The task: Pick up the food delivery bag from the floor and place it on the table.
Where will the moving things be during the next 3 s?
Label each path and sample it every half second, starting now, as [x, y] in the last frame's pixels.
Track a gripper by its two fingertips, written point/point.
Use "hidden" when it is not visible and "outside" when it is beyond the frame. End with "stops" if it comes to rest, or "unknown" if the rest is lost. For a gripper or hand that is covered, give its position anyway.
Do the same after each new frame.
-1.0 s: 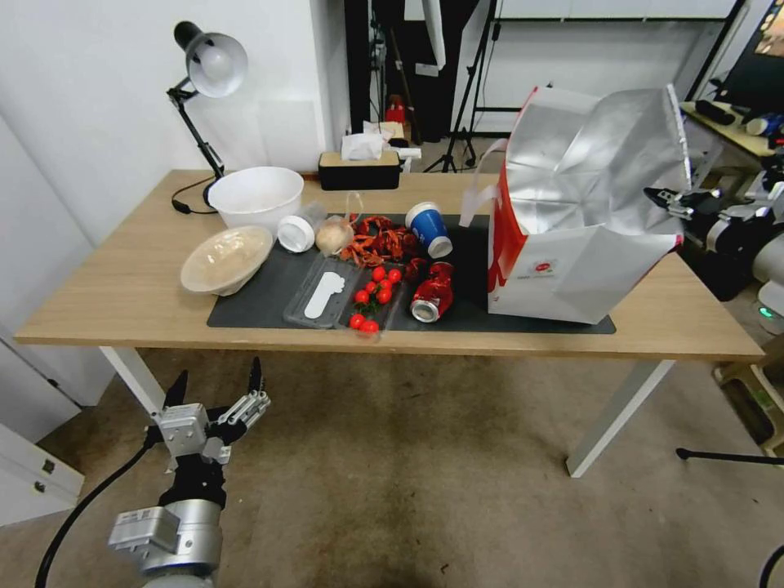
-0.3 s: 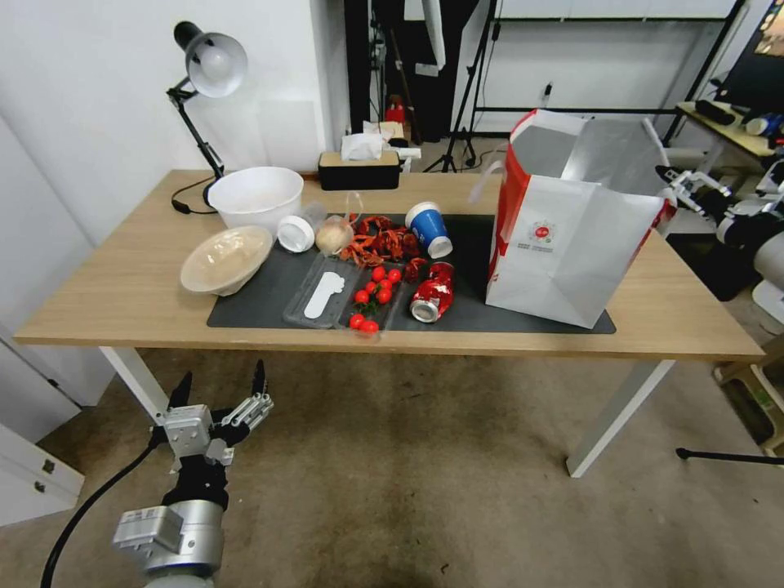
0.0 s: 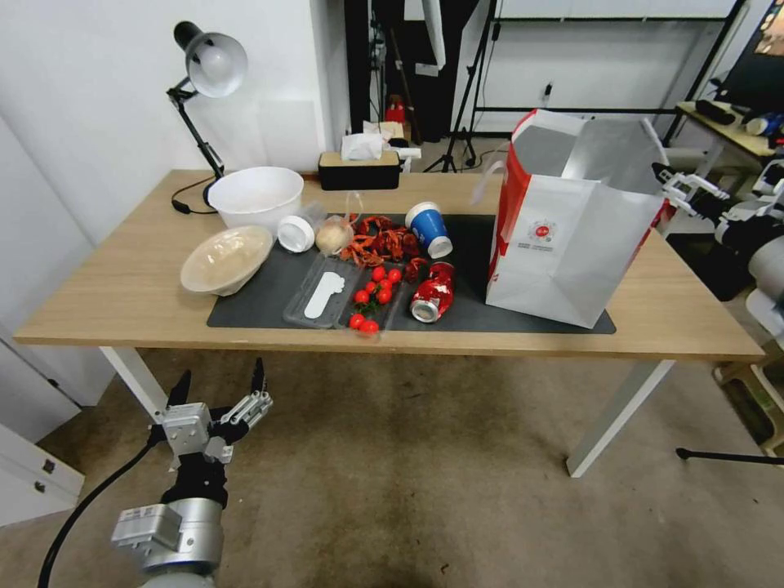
robot's left gripper: [193, 371]/[261, 359] [183, 354]/[254, 341] [185, 347]/[258, 338] [202, 364]/[270, 357] [216, 373]/[281, 369] stops
robot's right gripper: [704, 191]/[658, 164] [732, 143]/[655, 144] [676, 202]/[599, 216] [630, 334]/[563, 339] [610, 356]/[549, 357] stops

